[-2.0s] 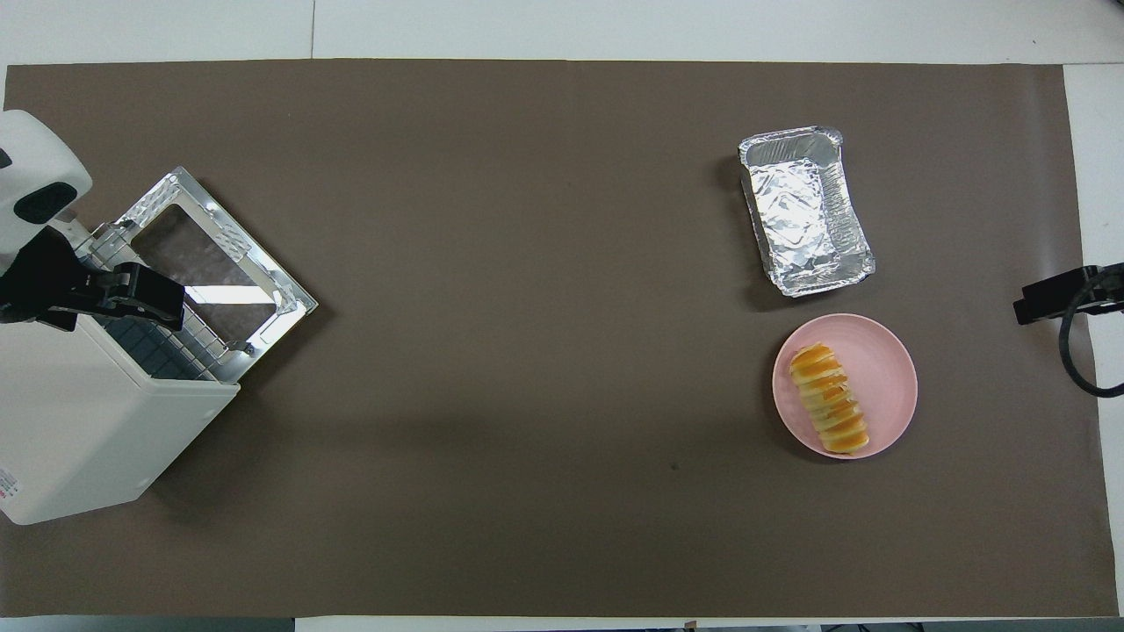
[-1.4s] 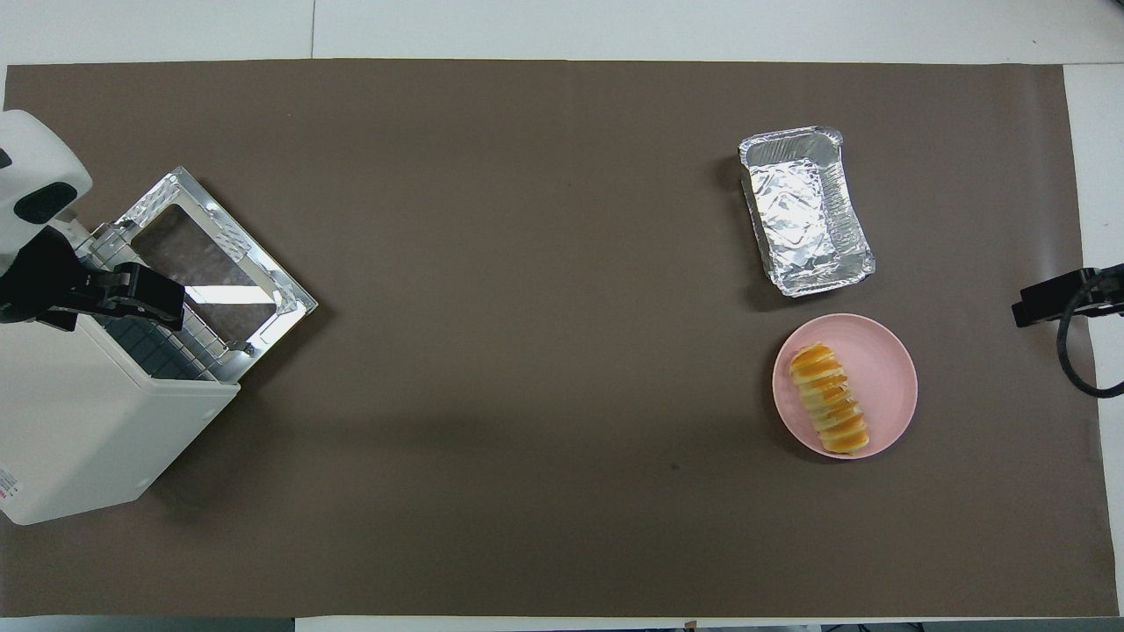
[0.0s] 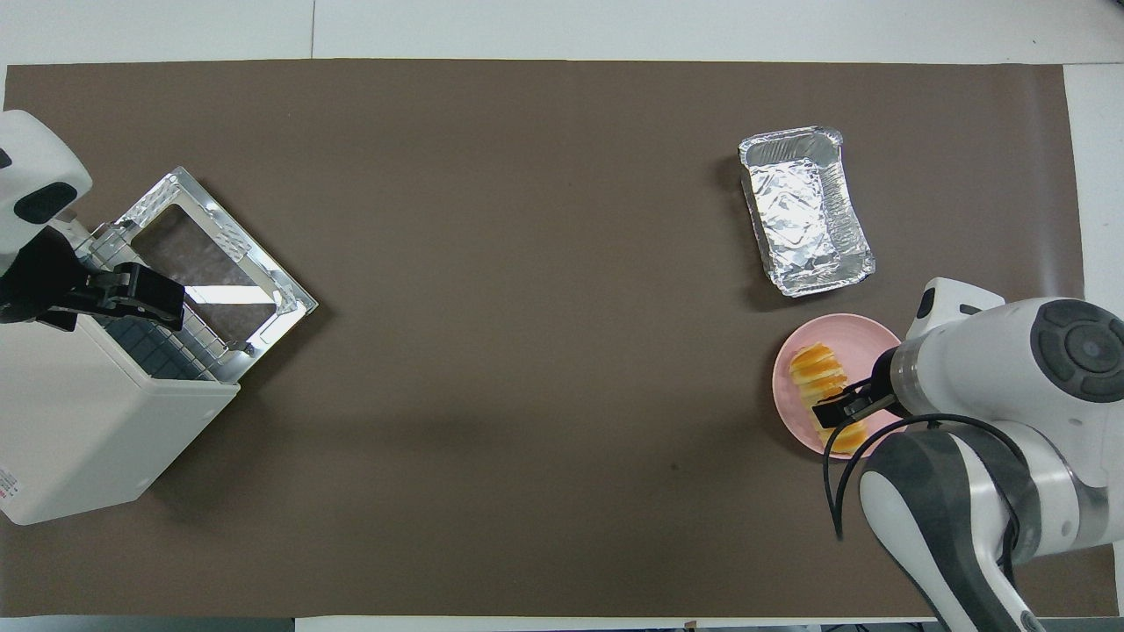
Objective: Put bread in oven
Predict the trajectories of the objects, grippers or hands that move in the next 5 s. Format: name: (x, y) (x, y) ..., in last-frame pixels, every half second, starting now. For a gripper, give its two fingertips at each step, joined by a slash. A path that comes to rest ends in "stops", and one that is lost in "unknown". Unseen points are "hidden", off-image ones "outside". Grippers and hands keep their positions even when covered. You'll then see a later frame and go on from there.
golden ridged bread roll: (829, 399) (829, 399) (829, 399) (829, 399) (829, 398) (834, 390) (857, 313) (843, 251) (821, 215) (802, 201) (796, 205)
robot's right gripper: (888, 377)/(825, 407) (866, 351)/(815, 388) (847, 348)/(802, 390) (847, 358)/(804, 395) (825, 371)/(810, 382) (827, 367)/(822, 372) (856, 289)/(848, 294) (839, 221)/(831, 224) (815, 190)/(808, 192) (803, 182)/(796, 185) (816, 182)/(782, 195)

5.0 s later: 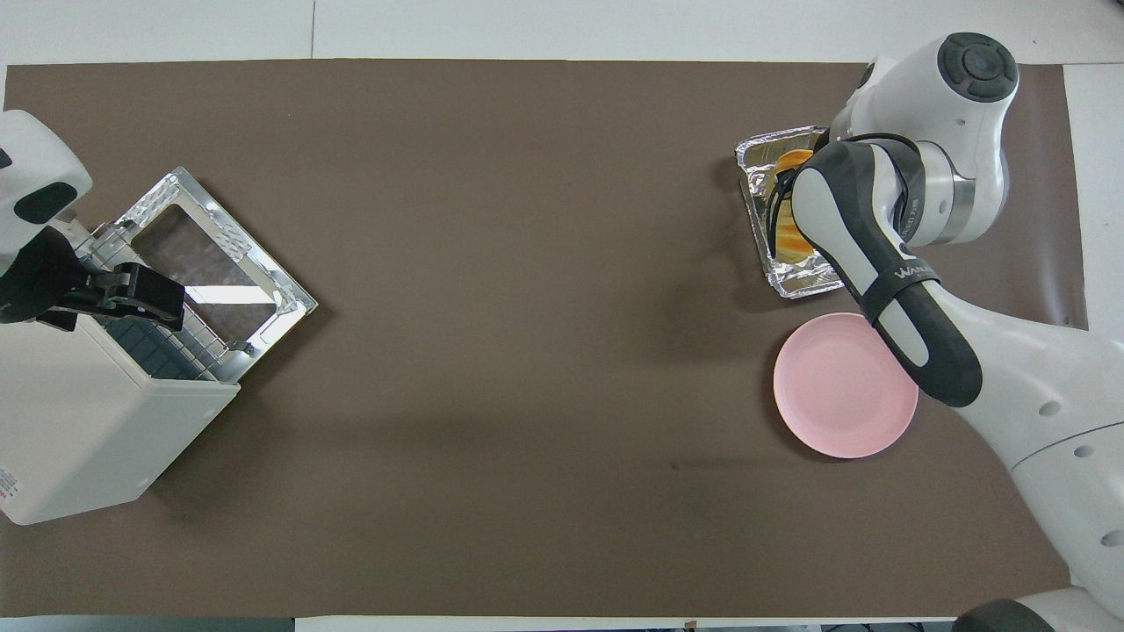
golden ridged bread roll: (796, 205) (794, 202) (794, 202) (794, 202) (799, 205) (810, 223) (702, 226) (556, 278) (531, 290) stops
aluminium foil tray: (806, 211) (806, 211) (806, 211) (803, 211) (808, 212) (815, 233) (706, 236) (544, 287) (522, 301) stops
robot's right gripper: (816, 182)/(782, 195) (866, 172)/(808, 192) (877, 177)/(820, 201) (856, 191)/(828, 202) (840, 196)/(839, 196) (849, 206)/(848, 207) (737, 220)/(735, 220) (592, 275)/(591, 275) (568, 292)/(566, 292) (578, 296)/(555, 294) (645, 276)/(579, 265)

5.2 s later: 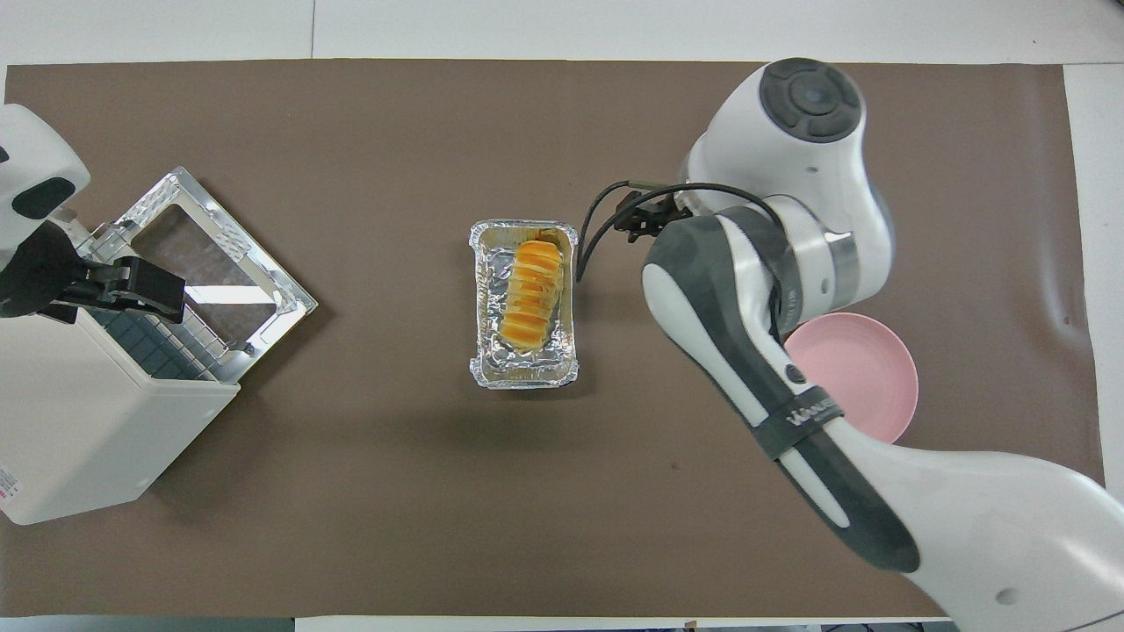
golden ridged bread roll: (532, 293) (532, 293) (532, 293) (532, 293) hidden (532, 293) (529, 292) (497, 272) (375, 217) (202, 209) (159, 264)
aluminium foil tray: (523, 304) (523, 304) (523, 304) (523, 304) (523, 304) (523, 304) (521, 304) (493, 288) (374, 237) (195, 227) (146, 277)
robot's left gripper: (172, 310)/(71, 311) (206, 302)/(106, 299) (452, 276)/(365, 279) (573, 275)/(506, 283) (609, 294)/(551, 303) (585, 301)/(552, 306) (574, 310)/(565, 311) (533, 300)/(532, 300) (413, 202)/(412, 202) (209, 175)/(208, 175) (192, 235)/(191, 236)
robot's right gripper: (713, 245)/(644, 233) (893, 219)/(820, 223) (1073, 250)/(989, 265) outside/(1057, 314) outside/(1051, 310) outside/(1082, 326) stops

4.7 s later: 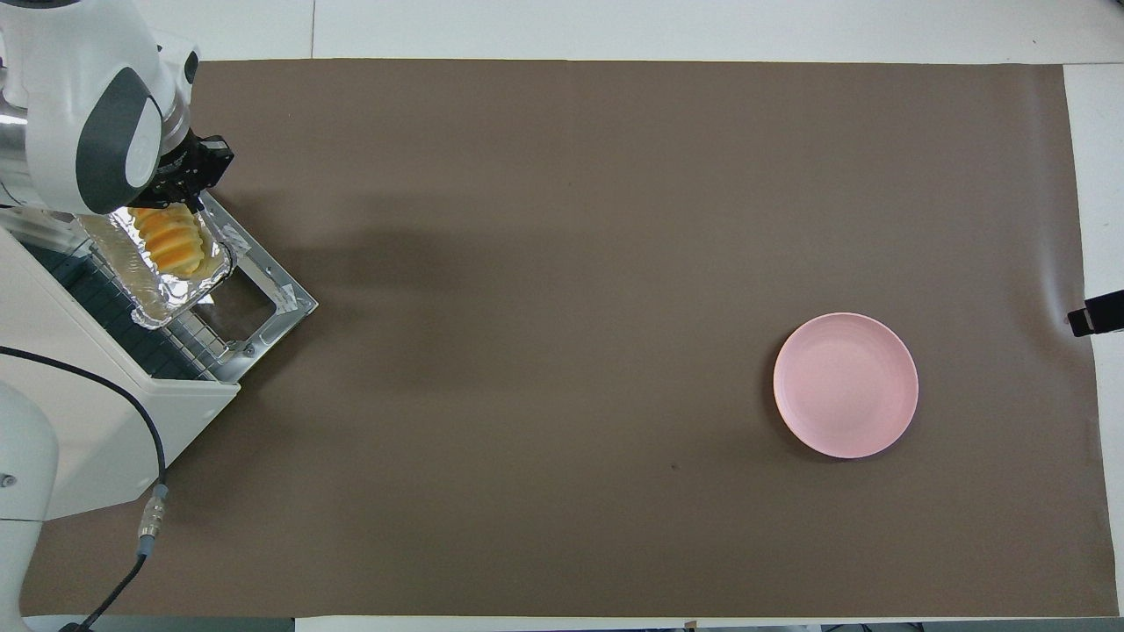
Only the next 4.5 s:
golden ridged bread roll: (165, 228) (152, 286) (130, 304) (118, 312) stops
aluminium foil tray: (156, 244) (137, 295) (121, 305) stops
robot's left gripper: (192, 199)/(191, 199) (176, 262)/(175, 262) (149, 282)/(147, 283) (148, 283)/(135, 290) (159, 208)/(86, 242) (81, 199)/outside (137, 290)/(33, 289) (132, 298)/(30, 294) (142, 298)/(43, 295) unknown

